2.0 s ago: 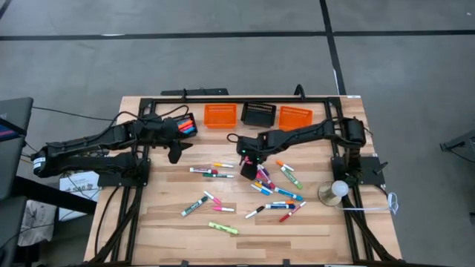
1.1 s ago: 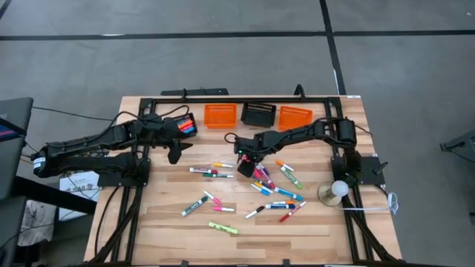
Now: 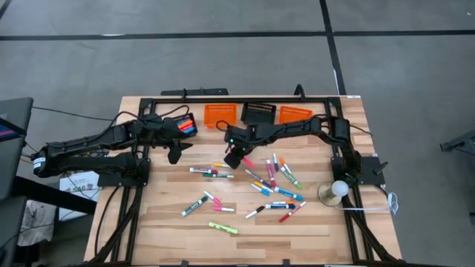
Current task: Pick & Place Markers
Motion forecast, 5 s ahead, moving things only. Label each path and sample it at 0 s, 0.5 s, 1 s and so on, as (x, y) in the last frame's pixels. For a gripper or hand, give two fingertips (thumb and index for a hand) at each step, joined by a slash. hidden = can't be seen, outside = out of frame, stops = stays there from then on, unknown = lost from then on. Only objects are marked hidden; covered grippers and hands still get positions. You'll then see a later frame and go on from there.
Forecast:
bright pink marker: (243, 159) (223, 149) (202, 139) (200, 133) (198, 130) (197, 129) (196, 128) (196, 127) (197, 129) (196, 131) (195, 133)
robot's left gripper: (190, 136)/(193, 145) (190, 139)/(193, 147) (197, 135)/(198, 143) (199, 130)/(199, 138) (199, 128)/(200, 134) (209, 127)/(211, 134) (206, 125)/(206, 130) (206, 129)/(206, 131) (206, 132)/(206, 134) (205, 133)/(205, 135) (203, 136)/(204, 138)
robot's right gripper: (233, 154)/(234, 153) (213, 150)/(213, 149) (195, 133)/(194, 132) (194, 128)/(193, 127) (192, 126)/(192, 125) (191, 123)/(190, 122) (191, 124)/(190, 122) (191, 124)/(190, 122) (194, 126)/(193, 124) (201, 121)/(199, 118) (209, 113)/(207, 111)

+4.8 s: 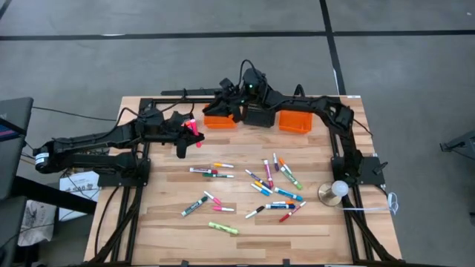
bright pink marker: (195, 133) (194, 132) (192, 132) (190, 131) (188, 124) (185, 117) (183, 118) (182, 121) (180, 125) (182, 132) (183, 136)
robot's left gripper: (204, 136)/(204, 138) (203, 137)/(203, 139) (200, 140)/(201, 142) (195, 135)/(196, 137) (192, 137)/(193, 139) (191, 125)/(192, 126) (178, 122)/(179, 124) (178, 126)/(179, 128) (178, 125)/(179, 128) (177, 122)/(180, 130) (175, 108)/(181, 118)
robot's right gripper: (205, 114)/(204, 112) (210, 116)/(208, 114) (215, 129)/(213, 126) (237, 127)/(236, 123) (265, 127)/(266, 123) (279, 133)/(279, 129) (281, 129)/(281, 126) (281, 126)/(281, 122) stops

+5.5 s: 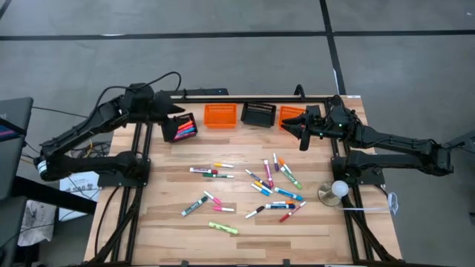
robot's left gripper: (185, 111)/(189, 120) (194, 109)/(197, 117) (184, 124)/(185, 131) (179, 129)/(179, 135) (181, 131)/(181, 137) (181, 131)/(182, 138) (181, 131)/(182, 138) (181, 131)/(182, 138) (181, 131)/(182, 138) (195, 140)/(194, 147) (208, 148)/(208, 155)
robot's right gripper: (281, 125)/(282, 121) (281, 129)/(281, 126) (280, 134)/(280, 130) (282, 151)/(284, 148) (287, 166)/(291, 159) (289, 180)/(295, 172) (285, 183)/(292, 175) (284, 182)/(291, 174) (274, 185)/(279, 176) (267, 172)/(272, 162) (279, 150)/(283, 139)

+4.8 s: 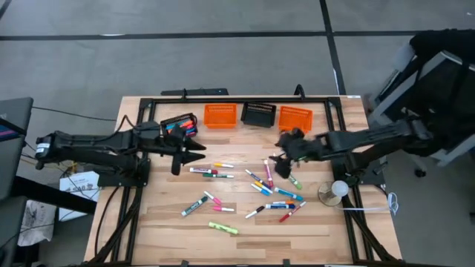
robot's left gripper: (206, 149)/(205, 156) (213, 150)/(213, 158) (222, 170)/(222, 178) (217, 203)/(217, 212) (216, 224)/(217, 232) (220, 225)/(220, 234) (222, 226)/(222, 236) (224, 224)/(223, 234) (223, 227)/(222, 236) (222, 225)/(221, 233) (222, 224)/(222, 228)
robot's right gripper: (271, 156)/(275, 145) (293, 149)/(294, 138) (305, 149)/(304, 139) stops

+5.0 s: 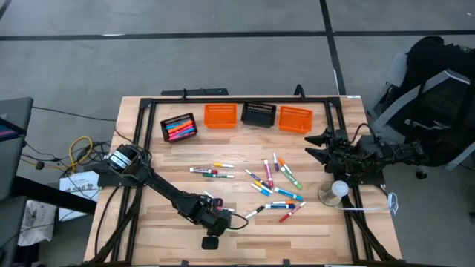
lime green marker: (222, 229) (225, 217) (222, 197) (208, 159) (191, 126) (185, 121) (182, 124) (180, 125) (180, 127) (180, 131) (180, 132)
human hand: outside outside outside outside outside outside outside (410, 43)/(407, 38) (474, 27)/(473, 14) stops
robot's left gripper: (222, 224)/(222, 228) (225, 219)/(225, 222) (222, 195)/(223, 199) (207, 158)/(208, 162) (189, 126)/(191, 129) (178, 105)/(179, 107) (180, 119)/(181, 122) (180, 126)/(181, 128) (179, 127)/(180, 129) (178, 125)/(182, 131) (179, 116)/(183, 123)

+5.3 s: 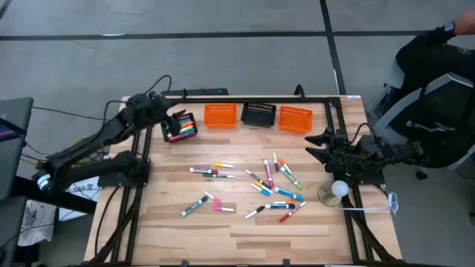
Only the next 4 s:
human hand: (474, 25)/(474, 13) (460, 32)/(463, 21) (446, 39)/(452, 29) (437, 44)/(446, 33) outside outside (407, 73)/(401, 66) (393, 84)/(388, 81) (388, 108)/(383, 105)
robot's left gripper: (180, 103)/(186, 111) (196, 109)/(200, 118) (213, 117)/(216, 128) (224, 125)/(226, 136) (228, 138)/(229, 149) (227, 153)/(228, 164) (220, 174)/(222, 184) (208, 176)/(210, 186) (200, 177)/(202, 186)

